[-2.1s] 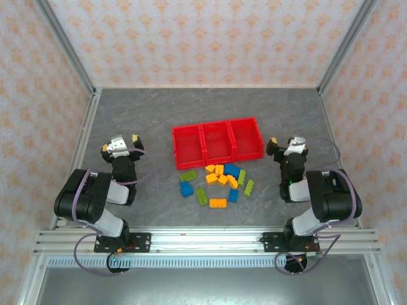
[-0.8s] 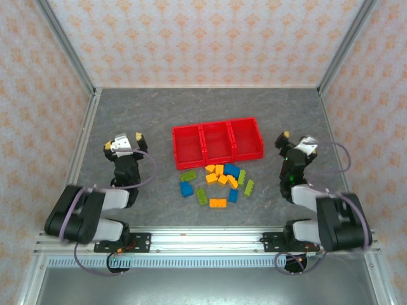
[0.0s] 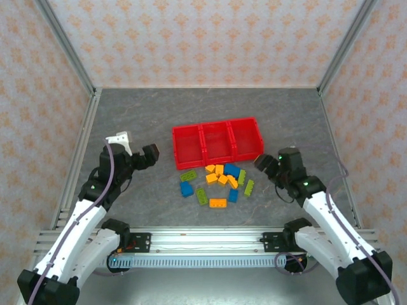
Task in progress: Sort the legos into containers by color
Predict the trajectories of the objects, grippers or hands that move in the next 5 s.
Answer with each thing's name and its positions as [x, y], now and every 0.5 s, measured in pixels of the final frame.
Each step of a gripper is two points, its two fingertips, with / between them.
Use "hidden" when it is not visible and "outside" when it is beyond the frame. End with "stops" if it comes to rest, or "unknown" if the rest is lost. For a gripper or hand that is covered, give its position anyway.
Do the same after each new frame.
green lego brick: [249, 187] [249, 187] hidden hidden hidden hidden [245, 145] hidden hidden [251, 141] [251, 141]
robot's left gripper: [132, 151]/[153, 146] [143, 157]/[163, 155] stops
robot's right gripper: [259, 161]/[272, 172] [246, 189]/[261, 196] [248, 190]/[260, 195] [240, 174]/[244, 175] [242, 139]/[246, 140] [245, 136]/[249, 136] [243, 138]/[248, 138] [241, 139]/[250, 138] [243, 156]/[257, 159] [238, 175]/[254, 178] [237, 177]/[251, 179]

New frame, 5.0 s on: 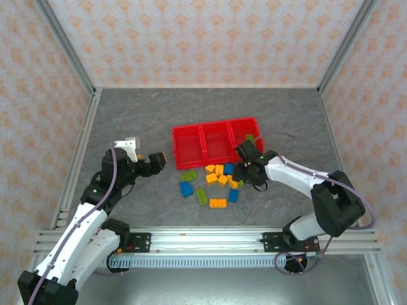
green lego brick: [242, 177] [245, 178] [250, 181] hidden hidden hidden [240, 142] [240, 142] [240, 142] [240, 142] hidden
robot's right gripper: [237, 177]/[251, 179] [244, 177]/[253, 178] [247, 180]/[254, 181] [248, 163]/[252, 164] [250, 138]/[254, 138] [242, 134]/[249, 133] [239, 133]/[254, 132] [239, 152]/[261, 157] [237, 168]/[257, 172] [235, 169]/[250, 173] [237, 166]/[250, 169]

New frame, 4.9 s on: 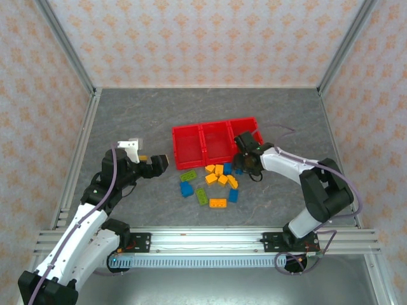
blue lego brick: [238, 168] hidden hidden hidden [219, 144] [220, 139] stops
robot's left gripper: [147, 157]/[166, 157] [146, 155]/[165, 155] [152, 155]/[169, 157] [154, 157]/[172, 159] stops
robot's right gripper: [236, 166]/[250, 169] [244, 170]/[252, 172] [240, 158]/[246, 160] [218, 135]/[224, 136] [208, 139]/[225, 141] [225, 158]/[242, 160] [233, 177]/[247, 176] [231, 180]/[242, 179] [227, 176]/[234, 175] [229, 176]/[240, 175] [228, 184]/[240, 183]

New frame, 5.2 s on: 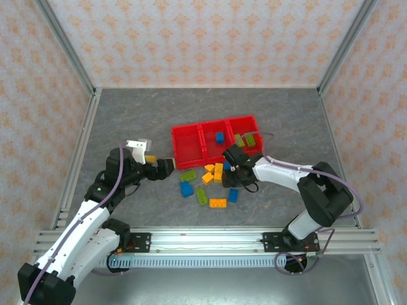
yellow sloped lego brick: hidden hidden hidden [197, 138] [183, 144] [182, 152] stops
robot's left gripper: [155, 158]/[173, 160] [155, 158]/[173, 160] [154, 156]/[172, 160] [144, 152]/[164, 155] [145, 153]/[164, 157] [147, 154]/[166, 158] [150, 156]/[169, 159] [153, 158]/[172, 161] stops
robot's right gripper: [227, 182]/[237, 181] [231, 178]/[236, 178] [223, 155]/[227, 155] [198, 146]/[202, 147] [181, 145]/[190, 147] [175, 146]/[191, 148] [207, 154]/[230, 159] [224, 187]/[245, 191] [229, 192]/[246, 196] [230, 194]/[242, 196] [229, 187]/[235, 188]

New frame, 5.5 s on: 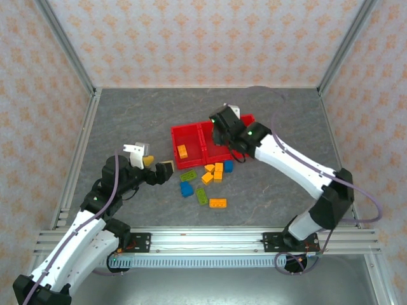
long yellow lego brick: [218, 203] [218, 203] [218, 203] [218, 203] [218, 203] [218, 203] [218, 203] hidden hidden hidden [204, 157]
robot's right gripper: [218, 133]/[224, 134] [213, 139]/[221, 138] [213, 138]/[227, 137] [207, 170]/[223, 166] [216, 197]/[225, 180] [219, 207]/[222, 189] [217, 209]/[219, 192] [217, 210]/[218, 195] [217, 209]/[217, 203] [215, 203]/[216, 197] [200, 155]/[205, 150]

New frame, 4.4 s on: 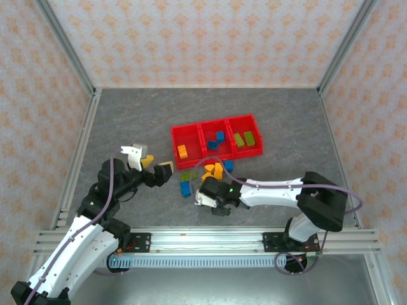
long yellow lego brick: hidden [207, 167] [194, 135] [190, 138] [192, 143] [190, 138] stops
robot's right gripper: [217, 207]/[218, 201] [204, 169]/[208, 163] [189, 140]/[194, 137] [185, 139]/[191, 137] [179, 136]/[193, 133] [189, 120]/[211, 121] [213, 156]/[235, 158] [213, 168]/[231, 170] [215, 172]/[227, 173] [219, 175]/[230, 175] [214, 172]/[220, 172]

